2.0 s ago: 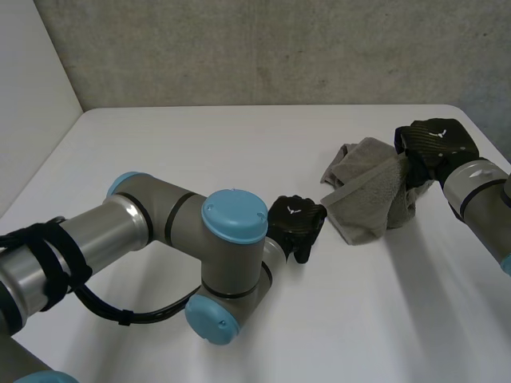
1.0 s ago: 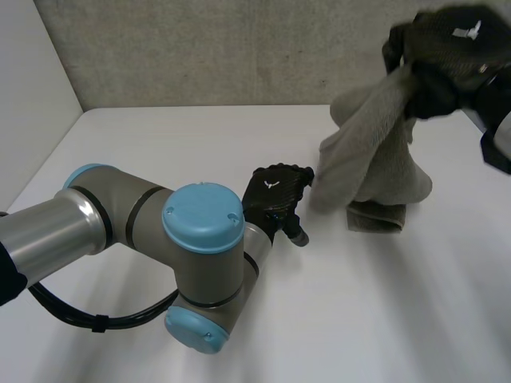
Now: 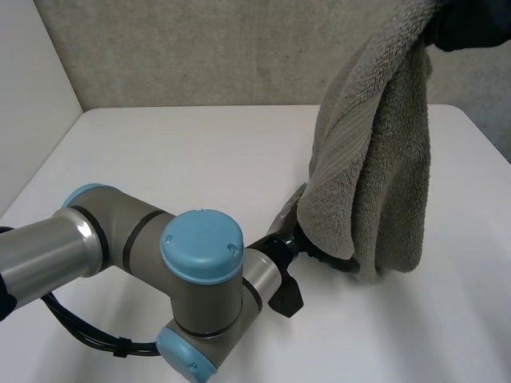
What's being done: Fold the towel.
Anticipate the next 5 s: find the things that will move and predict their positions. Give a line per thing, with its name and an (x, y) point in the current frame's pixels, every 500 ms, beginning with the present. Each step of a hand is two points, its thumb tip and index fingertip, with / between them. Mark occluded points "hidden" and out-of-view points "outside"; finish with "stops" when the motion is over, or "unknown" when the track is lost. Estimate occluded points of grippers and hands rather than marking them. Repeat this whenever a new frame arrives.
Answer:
gray towel: (371, 144) (320, 167) (270, 191) (279, 215) (296, 229) (299, 233) (300, 232) (303, 228) (302, 226) (302, 223) (294, 214)
left hand: (354, 267)/(329, 193) (291, 228)/(282, 174) (228, 190)/(235, 155) (283, 266)/(302, 223) (280, 251)/(297, 198) (248, 207)/(267, 155) (245, 223)/(269, 190) (201, 191)/(215, 165) (186, 203)/(200, 174) (184, 212)/(197, 182) (185, 201)/(198, 169)
right hand: (430, 40)/(419, 4) (397, 100)/(383, 68) (364, 160)/(346, 132) (393, 185)/(379, 163) (404, 194)/(367, 151) (402, 261)/(359, 189) (400, 304)/(365, 228) (387, 318)/(352, 243) (377, 315)/(347, 255) (375, 302)/(351, 255) (383, 251)/(361, 217)

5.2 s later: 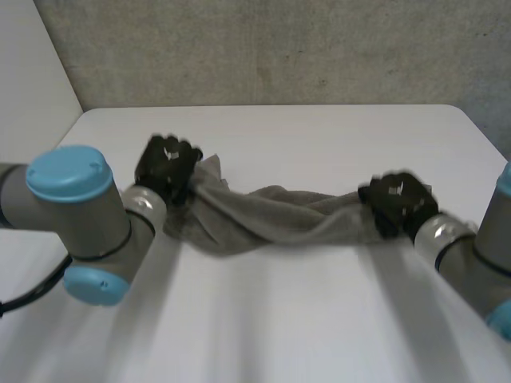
gray towel: (291, 211) (265, 138) (258, 164) (256, 213) (255, 223) (255, 222) (253, 223) (249, 225) (249, 225) (247, 225) (241, 226)
left hand: (185, 196)/(198, 164) (149, 124)/(158, 84) (158, 159)/(180, 106) (178, 220)/(218, 153) (190, 249)/(221, 185) (169, 246)/(183, 195) (130, 250)/(140, 196) (91, 269)/(102, 198) (157, 252)/(182, 187) (145, 250)/(162, 193) (90, 250)/(97, 187)
right hand: (386, 231)/(365, 201) (390, 130)/(370, 93) (389, 161)/(367, 126) (385, 225)/(362, 194) (383, 246)/(358, 214) (382, 249)/(357, 217) (382, 249)/(357, 217) (382, 248)/(356, 216) (383, 249)/(357, 217) stops

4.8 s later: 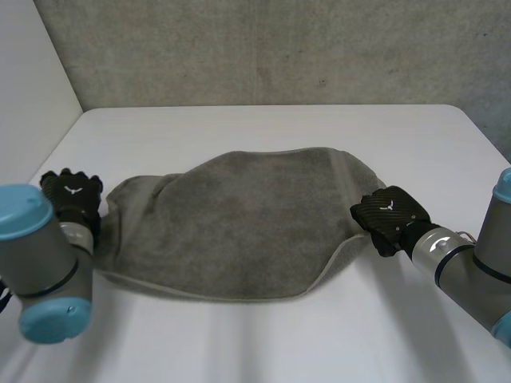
gray towel: (244, 225) (240, 227) (240, 226) (241, 180) (244, 68) (254, 203) (275, 12) (252, 160) (258, 178) (264, 188) (267, 196)
left hand: (94, 243)/(98, 184) (96, 274)/(116, 209) (109, 298)/(142, 243) (110, 286)/(136, 249) outside (89, 144)/(99, 116) outside (127, 169)/(138, 137) (90, 190)/(111, 152) (119, 188)/(137, 157) (147, 177)/(161, 145)
right hand: (384, 251)/(358, 219) (384, 252)/(357, 219) (385, 252)/(358, 219) (386, 251)/(359, 219) outside (420, 115)/(399, 88) outside (389, 168)/(366, 140) (437, 186)/(410, 154) (426, 171)/(406, 144) (407, 160)/(392, 128)

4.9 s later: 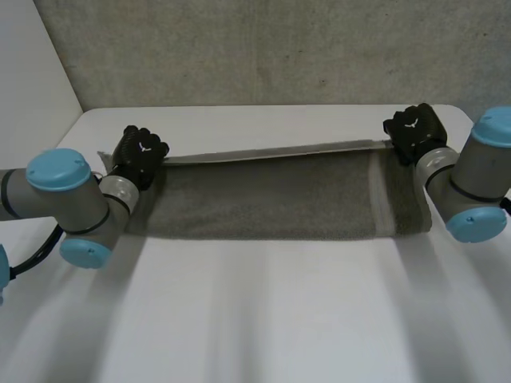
gray towel: (267, 194) (267, 202) (267, 202) (267, 201) (314, 203) (300, 205) (272, 211) (273, 211) (270, 216) (265, 221) (265, 225)
left hand: (148, 182)/(163, 157) (136, 169)/(152, 112) (119, 204)/(140, 134) (132, 232)/(146, 157) (131, 234)/(142, 156) (126, 218)/(136, 137) (146, 205)/(158, 122) (206, 234)/(225, 159) (194, 225)/(208, 148) (164, 207)/(170, 126) (183, 204)/(185, 120)
right hand: (403, 160)/(390, 136) (419, 174)/(398, 117) (421, 220)/(394, 168) (425, 223)/(406, 192) (457, 196)/(440, 168) (316, 158)/(290, 123) (256, 234)/(216, 187) (339, 248)/(311, 191) (309, 262)/(281, 216) (251, 275)/(221, 248) (267, 252)/(238, 208)

